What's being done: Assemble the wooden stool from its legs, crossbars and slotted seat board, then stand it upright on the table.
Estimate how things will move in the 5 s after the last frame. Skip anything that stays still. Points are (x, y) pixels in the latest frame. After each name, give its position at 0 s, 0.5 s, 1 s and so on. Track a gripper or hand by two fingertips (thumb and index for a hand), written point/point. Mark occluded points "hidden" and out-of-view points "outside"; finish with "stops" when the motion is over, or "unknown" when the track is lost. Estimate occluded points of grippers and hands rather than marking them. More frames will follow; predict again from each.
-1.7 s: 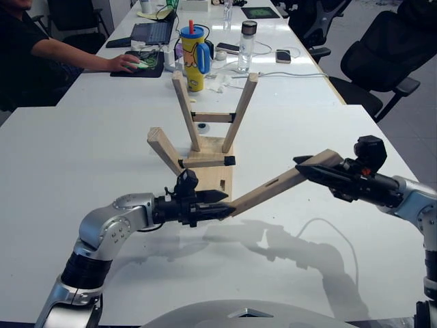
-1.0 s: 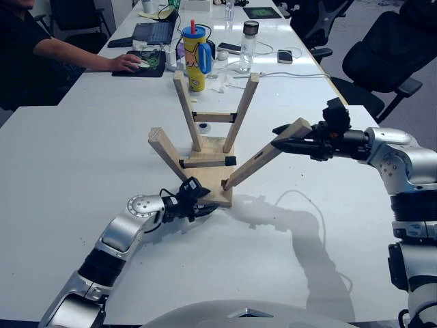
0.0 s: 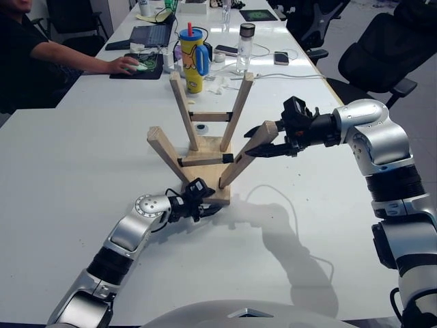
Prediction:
wooden stool leg: (247, 154) (245, 153) (242, 152) (236, 151) (230, 152) (223, 151) (219, 153) (218, 153) (219, 153) (217, 154) (221, 149)
wooden stool assembly: (200, 144) (198, 144) (196, 143) (194, 142) (193, 141) (190, 139) (186, 141) (184, 140) (186, 141) (183, 142) (188, 137)
left gripper: (216, 191)/(223, 206) (211, 191)/(219, 205) (205, 191)/(214, 204) (201, 190)/(210, 202) (198, 188)/(208, 199) (191, 152)/(204, 167) (182, 85)/(199, 106) (176, 103)/(195, 121) (172, 169)/(190, 183) (173, 176)/(190, 187) (179, 177)/(194, 184)
right gripper: (244, 136)/(244, 152) (240, 135)/(241, 151) (237, 133)/(238, 149) (230, 131)/(229, 147) (222, 131)/(219, 147) (216, 130)/(212, 145) (210, 133)/(208, 148) (209, 133)/(206, 148) (210, 133)/(207, 149) (208, 135)/(206, 152) (225, 140)/(221, 157)

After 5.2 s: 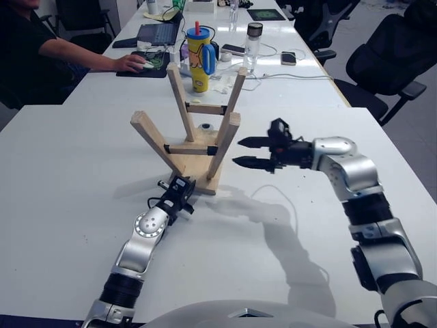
wooden stool leg: (224, 146) (221, 146) (214, 148) (215, 148) (216, 149) (215, 149) (210, 152) (191, 163) (173, 172) (174, 172) (181, 145)
wooden stool assembly: (193, 134) (189, 135) (184, 137) (185, 136) (186, 136) (186, 135) (188, 137) (199, 145) (215, 155) (215, 155) (220, 146)
white computer mouse: (144, 65) (141, 66) (137, 71) (139, 70) (140, 69) stops
left gripper: (183, 175)/(196, 180) (185, 174)/(195, 178) (183, 173)/(193, 178) (184, 172)/(194, 177) (184, 171)/(195, 176) (184, 172)/(194, 177) (175, 181)/(183, 183) (163, 188)/(169, 187) (160, 192)/(166, 191) (159, 200)/(165, 200) (170, 179)/(174, 180)
right gripper: (237, 143)/(231, 160) outside (203, 94)/(201, 97) (201, 68)/(198, 71) (195, 67)/(192, 71) (217, 66)/(215, 69) (227, 77)/(225, 80) (195, 133)/(194, 136) (222, 170)/(219, 172) (267, 190)/(265, 192) (269, 173)/(267, 176)
human hand: (138, 72)/(144, 68) (135, 73)/(141, 68) (130, 78)/(137, 74) (133, 77)/(139, 73) (134, 76)/(140, 71) (133, 76)/(139, 71) (133, 74)/(139, 69) stops

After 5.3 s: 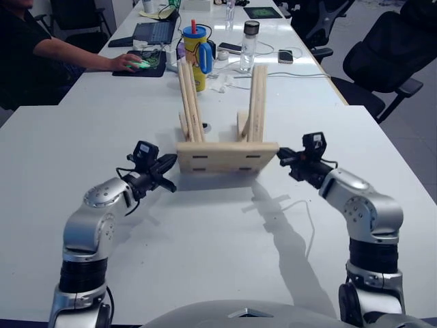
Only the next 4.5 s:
wooden stool leg: (189, 106) (177, 113) (173, 115) (171, 117) (172, 114) (160, 112) (120, 120) (98, 125) (93, 121) (60, 100)
wooden stool assembly: (225, 131) (213, 137) (208, 139) (207, 139) (212, 135) (200, 121) (149, 106) (120, 96) (116, 95) (89, 86)
white computer mouse: (140, 64) (140, 64) (140, 64) (139, 64) (139, 64) (139, 64) hidden hidden hidden (129, 66)
left gripper: (174, 154)/(178, 156) (175, 168)/(181, 175) (160, 160)/(170, 178) (164, 154)/(171, 175) (180, 150)/(185, 162) (170, 124)/(174, 133) (120, 93)/(119, 107) (97, 92)/(100, 101) (149, 145)/(162, 146) (78, 146)/(87, 150)
right gripper: (279, 148)/(277, 152) (278, 163)/(276, 166) (271, 177)/(269, 180) (261, 181)/(260, 184) (257, 180)/(256, 182) (255, 180)/(253, 183) (250, 180)/(249, 183) (247, 181)/(246, 183) (247, 182)/(245, 184) (242, 180)/(241, 183)
human hand: (135, 71)/(140, 67) (134, 72)/(140, 67) (133, 72)/(140, 68) (132, 72)/(139, 68) (132, 72)/(139, 68) (132, 72)/(139, 68) outside outside outside (123, 73)/(129, 69)

